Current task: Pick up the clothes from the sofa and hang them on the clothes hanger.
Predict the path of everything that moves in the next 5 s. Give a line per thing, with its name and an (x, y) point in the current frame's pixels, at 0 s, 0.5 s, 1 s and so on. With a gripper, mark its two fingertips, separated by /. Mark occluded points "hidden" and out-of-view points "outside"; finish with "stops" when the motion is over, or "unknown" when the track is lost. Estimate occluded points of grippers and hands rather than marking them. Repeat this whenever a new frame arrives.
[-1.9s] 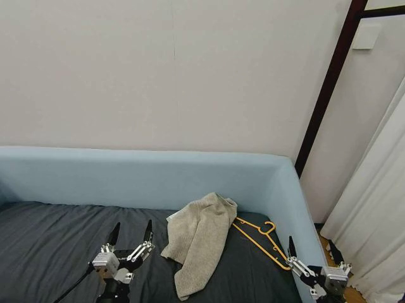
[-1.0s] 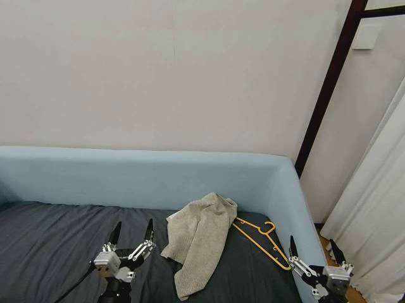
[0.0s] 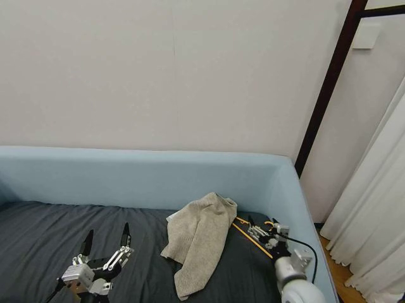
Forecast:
beige knit jacket: (199, 239) (199, 239) (199, 239) (199, 239) (199, 239) (199, 239) (199, 235) (198, 217) (197, 190) (194, 169) (205, 218)
robot's left gripper: (92, 232)/(124, 225) (81, 231)/(113, 221) (74, 234)/(106, 221) (68, 236)/(101, 222) (64, 236)/(98, 222) (66, 238)/(100, 223) (69, 235)/(102, 221) (71, 229)/(102, 215) (67, 232)/(97, 217) (61, 231)/(91, 216) (56, 230)/(87, 214)
robot's right gripper: (272, 219)/(250, 216) (251, 213)/(234, 209) (237, 218)/(221, 220) (232, 226)/(216, 228) (228, 233)/(216, 234) (224, 235)/(220, 236) (223, 221)/(223, 221) (218, 180)/(218, 180) (215, 123)/(215, 123) (193, 72)/(193, 72) (206, 170)/(206, 170)

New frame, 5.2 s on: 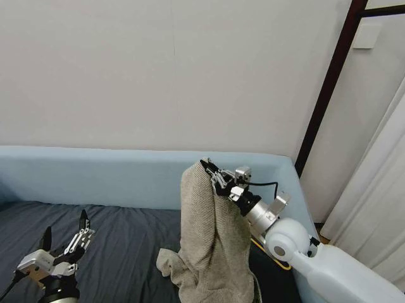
beige knit jacket: (212, 242) (185, 192) (184, 249) (203, 273) (206, 275) (206, 275) (206, 275) (207, 275) (211, 264) (210, 240) (180, 199)
robot's left gripper: (51, 229)/(82, 213) (43, 229)/(74, 212) (41, 228)/(73, 211) (50, 230)/(82, 214) (44, 236)/(77, 220) (38, 236)/(72, 220) (35, 237)/(70, 221) (37, 237)/(70, 220) (39, 237)/(73, 221) (40, 235)/(73, 218) (34, 233)/(67, 216)
robot's right gripper: (205, 165)/(204, 165) (169, 100)/(169, 100) (208, 191)/(208, 191) (247, 279)/(247, 279) (272, 288)/(264, 291) (257, 239)/(238, 243) (249, 236)/(231, 241) (245, 246)/(235, 248) (236, 240)/(235, 240) (214, 174)/(214, 174) (160, 97)/(160, 97)

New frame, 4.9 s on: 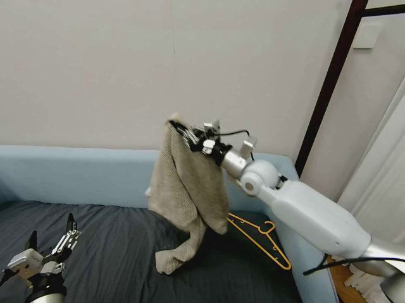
beige knit jacket: (187, 189) (152, 240) (179, 266) (183, 268) (184, 268) (184, 268) (184, 268) (185, 268) (185, 268) (185, 268) (175, 251)
robot's left gripper: (36, 233)/(69, 216) (40, 232)/(71, 215) (44, 231)/(76, 215) (43, 231)/(75, 215) (42, 234)/(75, 219) (44, 235)/(76, 221) (41, 236)/(74, 222) (38, 237)/(72, 221) (39, 236)/(73, 221) (40, 236)/(73, 221) (45, 236)/(77, 221)
robot's right gripper: (174, 121)/(174, 121) (195, 172)/(195, 172) (228, 264)/(228, 264) (252, 257)/(249, 261) (262, 232)/(247, 239) (233, 233)/(213, 240) (217, 248)/(198, 256) (229, 248)/(211, 258) (232, 248)/(220, 255) (229, 246)/(226, 247) (211, 193)/(210, 194)

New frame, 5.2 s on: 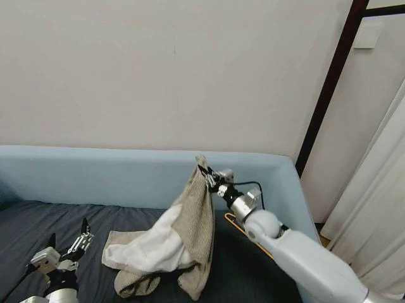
beige knit jacket: (170, 242) (165, 225) (163, 219) (164, 221) (165, 221) (168, 218) (167, 219) (166, 220) (166, 221) (167, 218) (168, 216)
robot's left gripper: (55, 235)/(83, 220) (71, 220)/(94, 208) (91, 204)/(113, 210) (114, 205)/(133, 210) (148, 231)/(167, 239) (149, 236)/(168, 244) (111, 225)/(131, 235) (127, 213)/(145, 221) (144, 211)/(162, 217) (146, 207)/(155, 209) (138, 198)/(138, 198)
robot's right gripper: (201, 164)/(200, 164) (169, 126)/(169, 126) (168, 133)/(167, 134) (163, 139)/(162, 139) (161, 137)/(160, 137) (169, 133)/(168, 134) (176, 140)/(176, 141) (171, 135)/(170, 136) (162, 134)/(161, 135) (163, 137)/(162, 137) (179, 132)/(178, 133)

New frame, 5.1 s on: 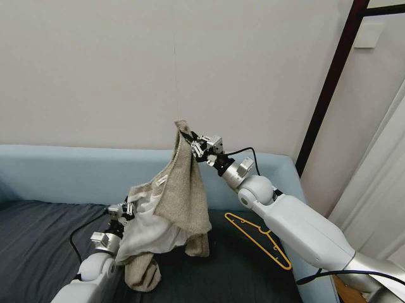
beige knit jacket: (168, 215) (170, 205) (174, 235) (175, 234) (174, 233) (174, 232) (173, 232) (173, 232) (174, 231) (175, 230) (175, 226)
robot's left gripper: (132, 191)/(132, 191) (126, 194)/(126, 194) (147, 254)/(151, 254) (136, 261)/(153, 269) (137, 235)/(150, 253) (152, 229)/(159, 248) (165, 239)/(169, 251) (163, 246)/(164, 248) (159, 245)/(161, 254) (156, 241)/(159, 255) (153, 245)/(154, 247)
robot's right gripper: (185, 130)/(184, 131) (199, 136)/(198, 137) (189, 179)/(188, 180) (199, 171)/(198, 171) (194, 168)/(193, 169) (190, 167)/(190, 168) (190, 166)/(189, 166) (191, 166)/(191, 167) (195, 164)/(195, 165) (199, 161)/(199, 161) (203, 159)/(202, 160)

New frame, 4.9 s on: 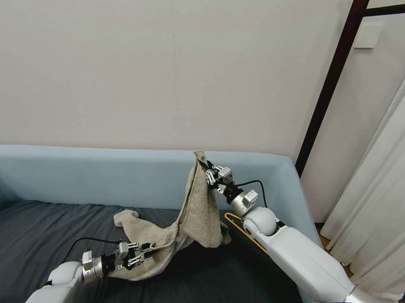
beige knit jacket: (175, 229) (175, 213) (170, 194) (161, 216) (163, 213) (175, 232) (176, 238) stops
robot's left gripper: (155, 245)/(156, 249) (140, 205)/(140, 206) (102, 118)/(102, 118) (103, 173)/(104, 173) (102, 161)/(103, 161) (120, 208)/(120, 208) (107, 195)/(108, 195) (108, 200)/(109, 200) (106, 200)/(107, 200) (112, 198)/(113, 198) (111, 199)/(112, 199)
robot's right gripper: (202, 159)/(201, 160) (209, 146)/(209, 146) (217, 110)/(216, 111) (206, 167)/(205, 168) (204, 147)/(203, 148) (206, 201)/(205, 202) (226, 214)/(217, 220) (264, 220)/(246, 228) (278, 222)/(260, 230) (283, 231)/(268, 241) (284, 237)/(268, 244)

